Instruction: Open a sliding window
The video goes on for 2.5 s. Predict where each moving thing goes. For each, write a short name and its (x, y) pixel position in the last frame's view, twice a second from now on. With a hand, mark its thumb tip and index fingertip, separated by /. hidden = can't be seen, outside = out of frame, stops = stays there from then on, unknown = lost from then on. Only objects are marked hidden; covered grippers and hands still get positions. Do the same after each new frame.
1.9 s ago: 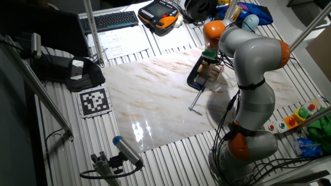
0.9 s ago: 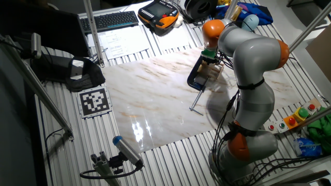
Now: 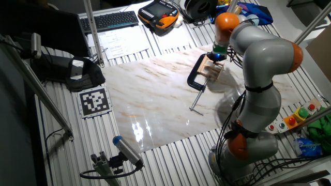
human hand: outside outside (125, 3)/(127, 5) (115, 5)/(117, 7) (114, 4)/(115, 7) (113, 7)/(111, 11)

